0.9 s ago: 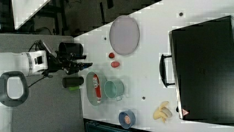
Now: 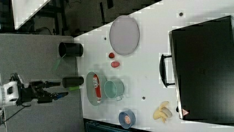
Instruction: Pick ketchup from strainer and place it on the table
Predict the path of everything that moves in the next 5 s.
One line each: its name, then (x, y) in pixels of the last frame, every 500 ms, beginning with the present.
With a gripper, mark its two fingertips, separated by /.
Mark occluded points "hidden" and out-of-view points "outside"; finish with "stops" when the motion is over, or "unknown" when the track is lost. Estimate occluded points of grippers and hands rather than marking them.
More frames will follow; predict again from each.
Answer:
red ketchup bottle: (97, 88) (97, 88) (97, 88) (97, 88) (97, 88) (97, 88) (97, 88) (92, 87) (76, 84) (84, 74) (98, 71)
black robot gripper: (68, 93)/(60, 84) (68, 92)/(61, 87) (77, 92)/(72, 90) (85, 91)/(81, 92) (90, 90)/(86, 90) (95, 89)/(92, 89) (99, 88)/(96, 88) (94, 88)/(91, 88) (78, 86)/(74, 87) (86, 76)/(82, 77) (100, 73)/(96, 73)

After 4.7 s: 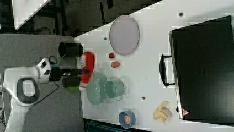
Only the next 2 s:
red ketchup bottle: (87, 70) (106, 71) (125, 73) (137, 76) (140, 80)
black robot gripper: (89, 72)/(86, 72) (108, 74)/(105, 73) (127, 76)/(124, 74) (139, 78)/(135, 76) (142, 81)/(138, 79)

